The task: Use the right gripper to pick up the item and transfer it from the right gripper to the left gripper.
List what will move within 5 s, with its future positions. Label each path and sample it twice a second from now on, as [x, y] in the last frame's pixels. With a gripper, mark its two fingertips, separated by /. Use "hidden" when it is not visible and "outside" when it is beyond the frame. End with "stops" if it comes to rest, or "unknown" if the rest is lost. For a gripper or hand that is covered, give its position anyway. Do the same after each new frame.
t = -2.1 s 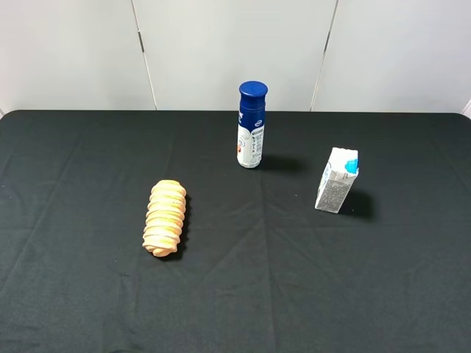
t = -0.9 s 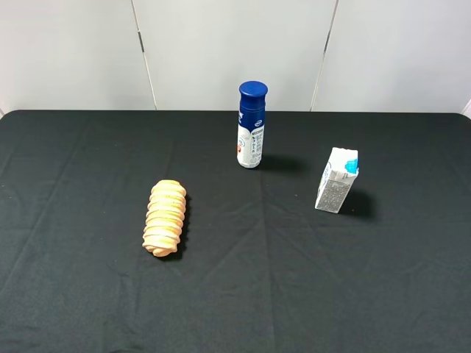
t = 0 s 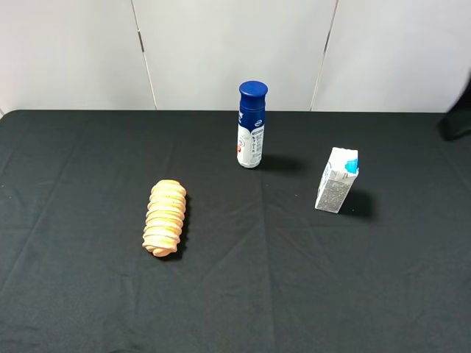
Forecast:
white and blue milk carton: [337, 181] [337, 181] [337, 181] [337, 181] [337, 181] [337, 181] [338, 181] [344, 182] [345, 167] [357, 140] [373, 102]
right gripper: [444, 138]/[470, 134] [386, 138]/[443, 132] [349, 146]/[410, 145] [326, 153]/[385, 157] [318, 161]/[375, 167] [317, 174]/[372, 178] [317, 174]/[370, 177] [333, 173]/[360, 169] [335, 158]/[363, 152] [345, 130]/[376, 125] [361, 90]/[392, 87]

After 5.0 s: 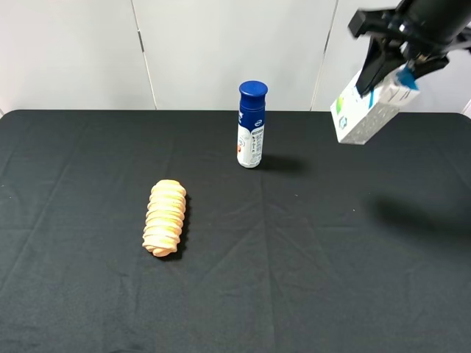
white and blue milk carton: [373, 104] [374, 78] [360, 61] [343, 69] [324, 82] [314, 92] [314, 92] [314, 90] [314, 90] [309, 92] [292, 101]
left gripper: outside outside outside outside outside outside outside [38, 199]/[0, 128] [145, 173]/[114, 110] [234, 154]/[206, 97] [267, 159]/[240, 92]
right gripper: [361, 93]/[392, 89] [361, 65]/[391, 65] [348, 49]/[374, 51] [334, 60]/[355, 56] [321, 77]/[336, 65] [314, 90]/[326, 73] [313, 90]/[325, 72] [315, 92]/[322, 69] [316, 93]/[321, 68] [312, 97]/[316, 68] [291, 109]/[293, 71]

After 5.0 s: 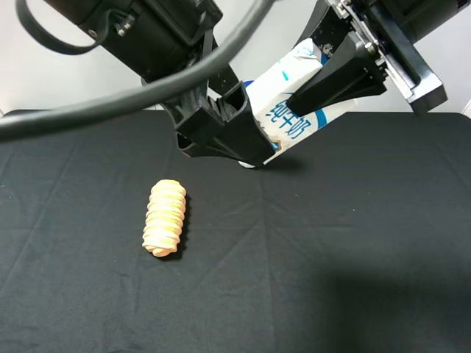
white and blue milk carton: [293, 101] [277, 91] [277, 99] [274, 103] [273, 113] [272, 118] [271, 121] [270, 123] stops
left gripper: [268, 158]/[240, 93] [262, 165]/[236, 85] [247, 138]/[239, 104] [244, 140]/[236, 106] [243, 143]/[235, 108] [242, 147]/[234, 110] stops
right gripper: [292, 110]/[294, 72] [282, 100]/[283, 61] [279, 104]/[280, 55] [268, 97]/[269, 24] [265, 86]/[271, 15] [307, 80]/[310, 9] [367, 89]/[376, 18] [411, 86]/[426, 24] [445, 60]/[457, 8] outside outside

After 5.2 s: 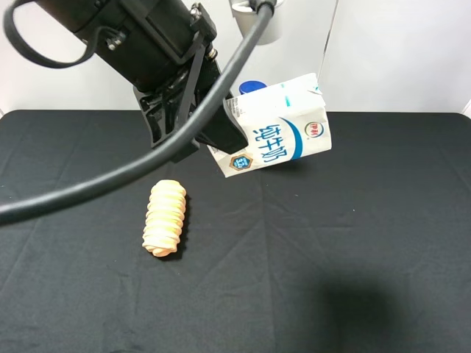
white and blue milk carton: [269, 125] [269, 126] [268, 127] [253, 115] [218, 90] [163, 70] [100, 54] [68, 100] [45, 153] [49, 164] [53, 174]
left gripper: [241, 149]/[233, 112] [241, 149]/[233, 112] [240, 150]/[232, 113] [228, 136]/[221, 102] [208, 109]/[194, 80] [164, 86]/[144, 63] [105, 70]/[81, 50] [75, 112]/[52, 93] [52, 162]/[31, 143] [55, 172]/[35, 153] [59, 181]/[38, 161]

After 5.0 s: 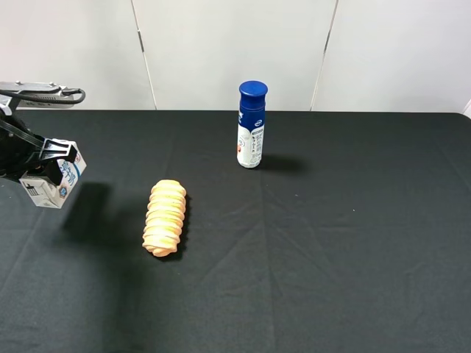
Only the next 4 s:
white and blue milk carton: [53, 174] [59, 180] [65, 187] stops
left gripper: [59, 182]/[39, 162] [63, 170]/[32, 149] [67, 158]/[25, 136] outside outside outside outside outside outside

